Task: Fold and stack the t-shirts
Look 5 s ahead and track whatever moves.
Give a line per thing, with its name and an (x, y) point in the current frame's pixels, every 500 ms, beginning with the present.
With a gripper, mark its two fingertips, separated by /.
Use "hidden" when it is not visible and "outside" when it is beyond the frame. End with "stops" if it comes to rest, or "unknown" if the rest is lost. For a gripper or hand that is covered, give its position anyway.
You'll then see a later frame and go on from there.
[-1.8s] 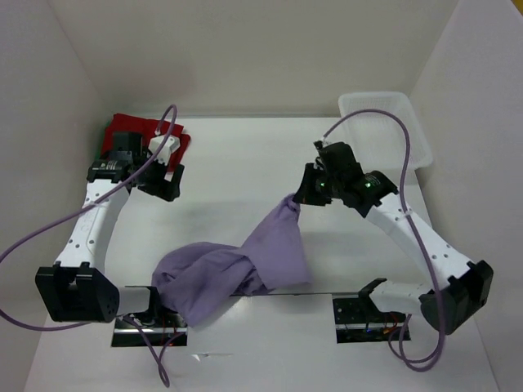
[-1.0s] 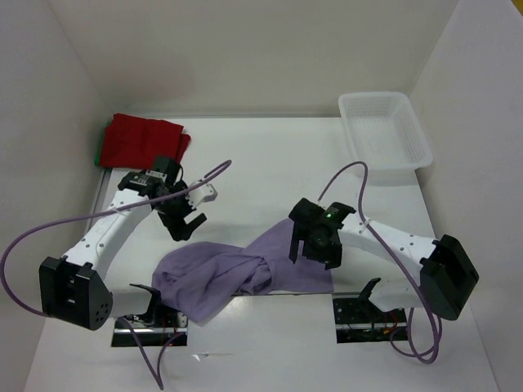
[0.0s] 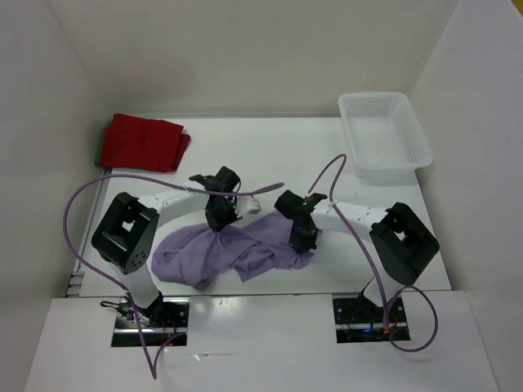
purple t-shirt: (230, 249) (240, 235) (249, 220) (250, 216) (243, 196) (254, 172) (260, 212) (257, 224) (257, 224) (249, 228) (249, 228)
robot's left gripper: (220, 229)/(220, 229) (210, 196)/(217, 213) (162, 208)/(175, 218) (175, 223)/(175, 223) (142, 168)/(142, 168) (102, 132)/(102, 132) (167, 209)/(167, 210) (176, 239)/(180, 249) (191, 241)/(193, 252) (191, 244)/(192, 254) (184, 215)/(189, 226)
robot's right gripper: (300, 252)/(300, 252) (300, 226)/(323, 233) (305, 223)/(330, 233) (315, 239)/(319, 240) (322, 180)/(322, 180) (369, 132)/(369, 132) (343, 167)/(343, 167) (319, 201)/(319, 201) stops

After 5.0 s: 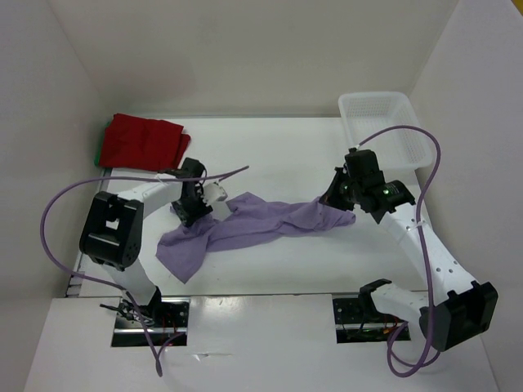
purple t-shirt: (249, 228) (247, 225) (247, 225) (247, 225) (251, 217) (255, 214) (255, 213) (255, 213) (255, 213) (255, 213) (261, 210)
robot's left gripper: (184, 215)/(189, 225) (175, 171)/(186, 185) (191, 231)/(185, 257) (198, 251)/(187, 274) (189, 222)/(186, 242) (193, 209)/(195, 234) (173, 232)/(177, 255) (170, 245)/(173, 254) (169, 242)/(176, 260) (179, 231)/(186, 248) (169, 246)/(169, 246)
robot's right gripper: (321, 200)/(321, 200) (328, 195)/(328, 195) (330, 194)/(330, 194) (331, 194)/(331, 194) (348, 190)/(348, 190) stops

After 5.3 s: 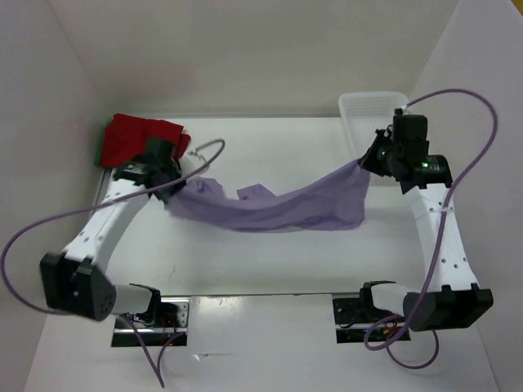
purple t-shirt: (274, 204) (266, 204) (258, 204) (256, 198) (255, 190) (256, 199) (256, 203) (256, 203) (255, 203) (253, 201) (249, 198)
robot's left gripper: (170, 193)/(170, 193) (103, 127)/(103, 127) (116, 116)/(116, 116) (168, 144)/(168, 144) (170, 138)/(170, 138) (165, 172)/(165, 172) (163, 184)/(163, 184) (162, 186)/(164, 188) (141, 209)/(156, 223) (157, 228)/(160, 230) (160, 226)/(160, 226)
robot's right gripper: (361, 162)/(361, 162) (423, 109)/(423, 109) (412, 100)/(412, 100) (336, 117)/(336, 117) (329, 106)/(329, 106) (337, 160)/(337, 160) (337, 178)/(337, 178) (330, 184)/(340, 189) (329, 202)/(351, 216) (334, 224)/(334, 224) (326, 188)/(326, 188)

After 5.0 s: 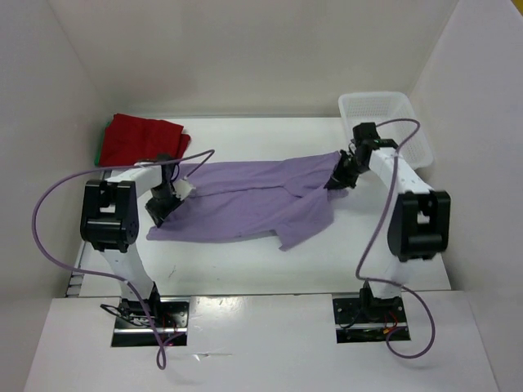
purple t-shirt: (249, 198) (248, 197) (248, 197) (248, 197) (248, 199) (253, 206) (255, 207) (256, 207) (256, 202) (257, 194) (256, 193)
robot's left gripper: (160, 226)/(160, 226) (159, 222)/(160, 222) (155, 219)/(160, 223) (155, 221)/(161, 225) (153, 227)/(161, 232) (147, 223)/(156, 241) (157, 230)/(154, 254) (152, 240)/(152, 240) (163, 219)/(163, 219) (154, 215)/(154, 215) (153, 209)/(153, 209)
robot's right gripper: (326, 188)/(326, 188) (312, 177)/(334, 188) (319, 212)/(343, 219) (318, 216)/(328, 219) (323, 221)/(323, 221) (321, 246)/(321, 246) (322, 246)/(322, 246) (322, 246)/(322, 246) (330, 214)/(330, 214) (332, 201)/(332, 201) (329, 189)/(329, 189)

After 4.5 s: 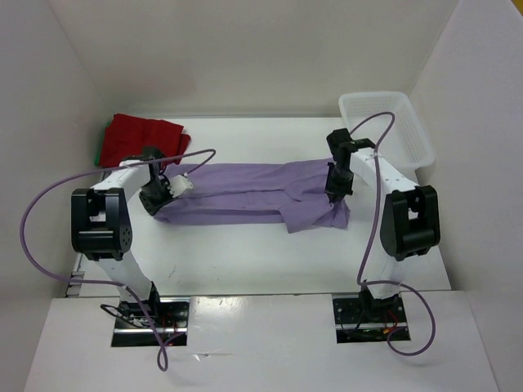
purple t-shirt: (257, 194) (256, 193) (255, 192) (255, 192) (255, 192) (255, 192) (254, 194) (252, 199) (248, 213) (243, 230) (241, 234)
robot's left gripper: (154, 214)/(154, 214) (153, 209)/(153, 209) (152, 205)/(154, 207) (133, 193)/(143, 198) (148, 216)/(165, 221) (162, 212)/(165, 212) (164, 223)/(164, 223) (163, 224)/(163, 224) (149, 237)/(149, 237) (139, 253)/(139, 253) (127, 250)/(136, 256)
robot's right gripper: (332, 202)/(332, 202) (329, 189)/(329, 189) (323, 174)/(332, 176) (331, 184)/(346, 188) (335, 210)/(350, 222) (337, 220)/(341, 224) (339, 212)/(346, 219) (341, 219)/(341, 219) (344, 223)/(344, 223) (339, 233)/(348, 240) (325, 240)/(333, 245)

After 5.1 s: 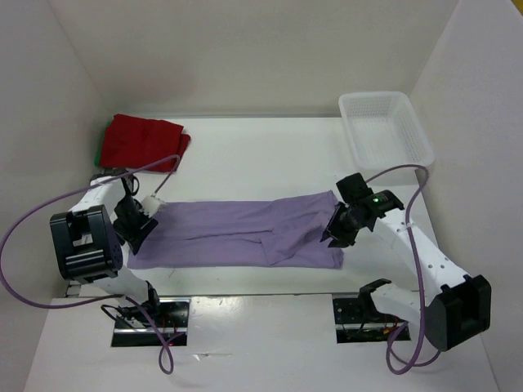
robot's left gripper: (124, 245)/(136, 253) (118, 234)/(134, 244) (118, 235)/(135, 245) (182, 179)/(191, 205) (274, 250)/(261, 275) (280, 252)/(276, 262) (272, 256)/(267, 268) (275, 254)/(270, 265) (275, 254)/(272, 263) (274, 255)/(270, 264) (272, 259)/(272, 259)
robot's right gripper: (322, 241)/(328, 245) (292, 250)/(292, 250) (283, 223)/(283, 223) (307, 197)/(316, 200) (319, 215)/(327, 220) (329, 214)/(336, 219) stops

